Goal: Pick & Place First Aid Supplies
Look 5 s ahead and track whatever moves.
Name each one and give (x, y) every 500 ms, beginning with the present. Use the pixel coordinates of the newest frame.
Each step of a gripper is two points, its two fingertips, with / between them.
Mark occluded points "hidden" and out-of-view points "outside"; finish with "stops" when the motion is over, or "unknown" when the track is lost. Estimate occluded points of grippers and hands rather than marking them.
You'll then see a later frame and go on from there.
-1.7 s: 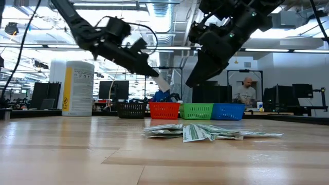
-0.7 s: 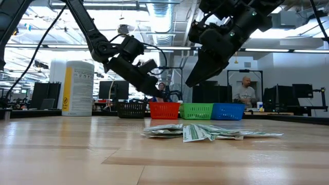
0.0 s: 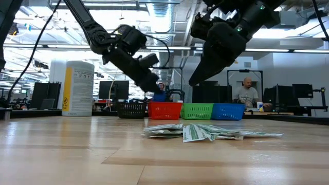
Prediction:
robot's left gripper: (159, 92)/(160, 94) (150, 80)/(150, 80) (146, 78)/(143, 77) (146, 74)/(143, 72) stops
robot's right gripper: (190, 83)/(190, 85) (206, 81)/(202, 85) (202, 81)/(198, 83) (183, 81)/(182, 85) (190, 117)/(187, 117) (198, 123)/(195, 123) (207, 131)/(203, 129) (203, 129)/(203, 125) (206, 129)/(206, 128) (200, 100)/(200, 100) (203, 111)/(203, 110)

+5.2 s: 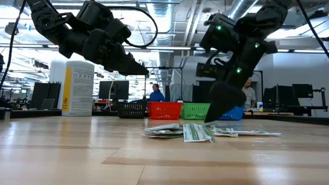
white bandage packet: (213, 126) (213, 126) (213, 126) (213, 126) (213, 126) (212, 125) (207, 117) (200, 103) (189, 90) (175, 77) (161, 64)
robot's left gripper: (147, 72)/(144, 71) (147, 72)/(144, 71) (147, 72)/(144, 71) (146, 73)/(143, 71) (146, 73)/(143, 71) (147, 72)/(144, 70) (147, 72)/(144, 70) (147, 72)/(143, 71) (147, 69)/(143, 69) (150, 62)/(146, 66) (151, 61)/(144, 67)
robot's right gripper: (206, 124)/(206, 121) (207, 138)/(207, 136) (205, 132)/(205, 132) (204, 106)/(204, 104) (217, 128)/(213, 123) (222, 141)/(219, 138) (222, 140)/(222, 140) (211, 104)/(211, 104) (188, 74)/(188, 74) (182, 68)/(182, 68) (172, 54)/(172, 54)

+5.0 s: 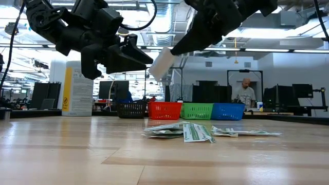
white bandage packet: (161, 64) (156, 52) (153, 45) (153, 44) (155, 47) (157, 55) (159, 69) (163, 86) hidden hidden hidden
robot's left gripper: (151, 61)/(144, 67) (152, 60)/(145, 66) (150, 60)/(149, 61) (149, 59)/(149, 59) (151, 62)/(151, 62) (153, 64)/(153, 64) (154, 74)/(154, 74) (157, 94)/(157, 94) (157, 93)/(159, 94) (163, 89)/(165, 90) (149, 102)/(145, 102)
robot's right gripper: (172, 54)/(172, 54) (163, 39)/(163, 39) (163, 39)/(163, 39) (164, 39)/(163, 39) (174, 56)/(172, 55) (191, 86)/(189, 84) (204, 108)/(203, 106) (206, 110)/(206, 108) (205, 108)/(205, 107) (203, 103)/(203, 104) (210, 100)/(207, 101)

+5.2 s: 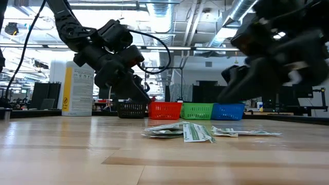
long green-printed bandage packet: (250, 133) (246, 130) (241, 128) (236, 125) (214, 85) (198, 74) (195, 76) (191, 71) (186, 63) (180, 56) (178, 56)
robot's left gripper: (149, 102)/(146, 102) (152, 98)/(150, 97) (152, 97)/(150, 97) (153, 97)/(150, 96) (160, 87)/(157, 86) (168, 71)/(167, 67) (169, 68)/(171, 61) (170, 66)/(172, 58) (171, 61)/(173, 53) (172, 57)/(174, 49) (172, 55)/(174, 50)
robot's right gripper: (224, 102)/(217, 103) (252, 124)/(245, 124) (253, 157)/(248, 154) (248, 149)/(248, 149) (221, 89)/(221, 88) (205, 74)/(205, 74) (202, 76)/(202, 76) (197, 70)/(197, 70) (192, 62)/(192, 62) (186, 55)/(186, 55) (186, 55)/(186, 55)

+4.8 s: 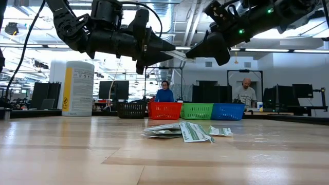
long green-printed bandage packet: (178, 55) (177, 57) (172, 64) (166, 77) (166, 86) (167, 96) hidden hidden hidden hidden hidden
green-printed bandage packet: (221, 132) (221, 132) (221, 132) (221, 132) (221, 132) (221, 132) (221, 132) (221, 132) (216, 130) (212, 129) (204, 97)
robot's left gripper: (172, 56)/(174, 49) (173, 52)/(173, 52) (171, 56)/(171, 55) (155, 76)/(155, 76) (156, 80)/(156, 80) (155, 82)/(155, 82) (154, 81)/(156, 82) (164, 81)/(162, 81) (162, 82)/(158, 81) (164, 79)/(160, 77) (169, 70)/(166, 67)
robot's right gripper: (186, 55)/(186, 55) (186, 55)/(186, 55) (187, 60)/(188, 56) (195, 76)/(198, 72) (194, 76)/(196, 75) (194, 77)/(195, 76) (194, 77)/(195, 77) (216, 85)/(211, 87) (212, 138)/(209, 135) (215, 146)/(215, 146) (202, 90)/(202, 90)

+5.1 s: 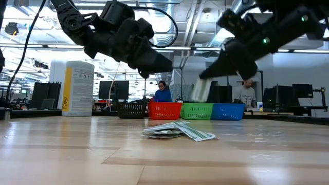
green-printed bandage packet: (202, 89) (186, 67) (180, 61) (175, 54) (173, 54) (164, 70) (164, 80) (163, 85) hidden hidden hidden
robot's left gripper: (171, 68)/(169, 64) (174, 65)/(175, 59) (175, 62)/(174, 55) (175, 59)/(174, 55) (174, 59)/(174, 59) (163, 74)/(163, 74) (162, 79)/(162, 79) (162, 89)/(163, 89) (162, 89)/(165, 88) (154, 68)/(154, 65) (129, 66)/(125, 63)
robot's right gripper: (200, 78)/(200, 78) (187, 55)/(187, 55) (180, 46)/(180, 46) (175, 42)/(175, 42) (174, 44)/(176, 42) (184, 64)/(188, 57) (186, 71)/(189, 67) (185, 71)/(188, 68) (185, 75)/(189, 72) (185, 76)/(185, 76) (172, 103)/(174, 101)

